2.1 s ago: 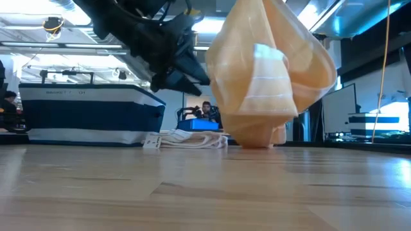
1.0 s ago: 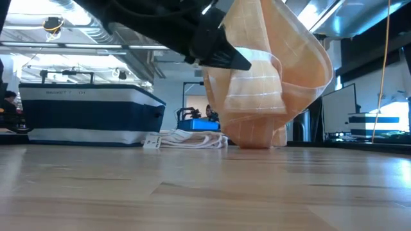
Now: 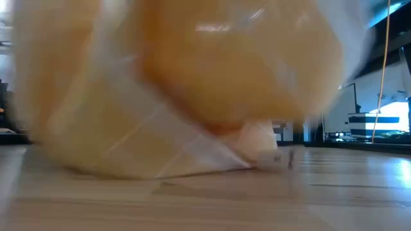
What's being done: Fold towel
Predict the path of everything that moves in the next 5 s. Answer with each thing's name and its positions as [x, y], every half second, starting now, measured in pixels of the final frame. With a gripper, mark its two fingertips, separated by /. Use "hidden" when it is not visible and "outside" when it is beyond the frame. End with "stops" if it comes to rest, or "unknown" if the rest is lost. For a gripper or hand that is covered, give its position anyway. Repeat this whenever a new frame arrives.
orange checked towel: [189, 80] [197, 87] [202, 93] [202, 95] [183, 96] [217, 76] [232, 73] [218, 103] [207, 128] [206, 128] [212, 129]
robot's left gripper: outside outside outside outside outside outside outside [35, 72]/[34, 72] [22, 95]/[21, 95] [47, 92]/[47, 92] [60, 90]/[60, 90]
robot's right gripper: [257, 5]/[258, 8] [218, 48]/[219, 55] [207, 114]/[209, 129] [185, 119]/[185, 120] outside [221, 1]/[221, 1] outside [304, 48]/[304, 48] [371, 107]/[365, 114] [215, 50]/[220, 55] [226, 109]/[223, 118]

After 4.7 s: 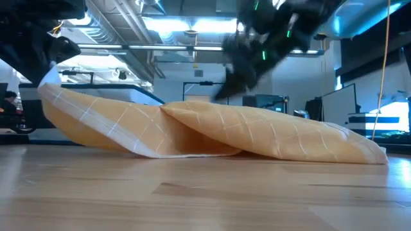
orange checked towel: [207, 128] [215, 130] [217, 130] [216, 130] [216, 129] [214, 129] [214, 129] [213, 128] [209, 127] [189, 122] [189, 122]
robot's left gripper: [53, 92]/[52, 91] [65, 88]/[65, 88] [79, 83]/[79, 83] [84, 81]/[84, 81] [88, 77]/[87, 77] [88, 77]/[88, 77] [88, 77]/[87, 77] [87, 77]/[87, 77] [66, 63]/[65, 62] [12, 53]/[10, 52] [17, 57]/[16, 56]
robot's right gripper: [212, 101]/[216, 102] [245, 119]/[237, 128] [304, 99]/[286, 110] [237, 131]/[236, 130] [234, 147]/[233, 144] [234, 157]/[233, 154] [236, 153]/[236, 151] [235, 70]/[235, 70] [273, 38]/[273, 40] [244, 129]/[242, 127] [241, 147]/[237, 145]

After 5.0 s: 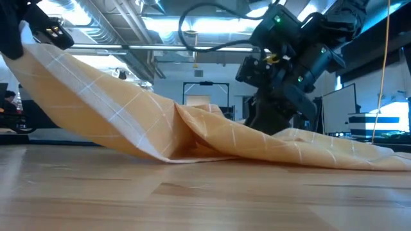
orange checked towel: [189, 122] [188, 122] [189, 122] [224, 101] [250, 71] [249, 58] [242, 68] [232, 84] [220, 112] [219, 132] [213, 133]
robot's left gripper: [17, 57]/[16, 56] [17, 57]/[16, 57] [17, 58]/[16, 57] [59, 41]/[58, 40] outside outside outside outside [140, 20]/[139, 20] [132, 122]/[132, 122] [57, 116]/[51, 111]
robot's right gripper: [241, 147]/[237, 145] [239, 152]/[234, 151] [238, 151]/[238, 151] [253, 31]/[253, 31] outside outside outside outside [301, 62]/[301, 62] [307, 105]/[307, 105] [306, 105]/[306, 105]

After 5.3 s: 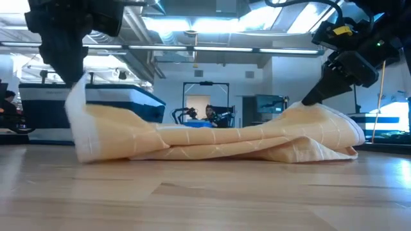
orange checked towel: [214, 135] [214, 139] [214, 139] [214, 139] [214, 139] [208, 138] [203, 137] [207, 137] [208, 137] [210, 134] [212, 125]
robot's left gripper: [77, 90]/[78, 82] [52, 109]/[51, 102] [53, 139]/[57, 131] [46, 146]/[50, 139] [46, 161]/[49, 155] [53, 152]/[53, 151] [29, 128]/[29, 128] [34, 127]/[34, 127] [39, 126]/[39, 126] stops
robot's right gripper: [303, 103]/[303, 103] [303, 103]/[303, 103] [303, 103]/[303, 103] [303, 103]/[303, 103] [303, 103]/[303, 103] [303, 103]/[303, 103] [337, 110]/[337, 111] [356, 107]/[349, 119] [328, 124]/[332, 136] [321, 108]/[321, 109] [310, 51]/[310, 51]

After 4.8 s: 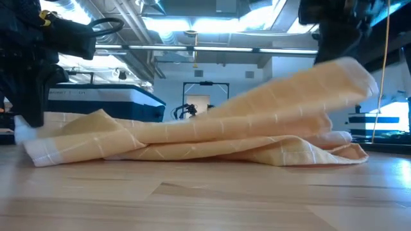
orange checked towel: [212, 126] [212, 123] [210, 131] [210, 136] [210, 137] [210, 137] [210, 137] [208, 136] [210, 119] [214, 97] [218, 85]
robot's left gripper: [39, 126]/[38, 126] [42, 126]/[41, 125] [50, 124]/[50, 124] [51, 124]/[51, 124] [51, 124]/[51, 124] [51, 124]/[51, 124] [49, 124]/[49, 124] [48, 124]/[47, 124] [50, 108]/[49, 108] outside outside
robot's right gripper: [313, 75]/[313, 75] [302, 43]/[302, 43] [307, 74]/[306, 74] [328, 103]/[312, 101] [381, 103]/[351, 108] [379, 121]/[349, 117] [366, 143]/[344, 132] [365, 156]/[357, 150] [337, 84]/[337, 83] outside outside

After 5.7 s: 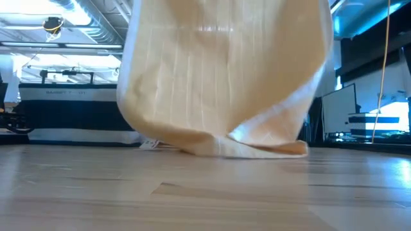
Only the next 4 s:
orange checked towel: [225, 67] [228, 61] [232, 58] [232, 58] [212, 60] [200, 64] [244, 71] [217, 79] [212, 93]

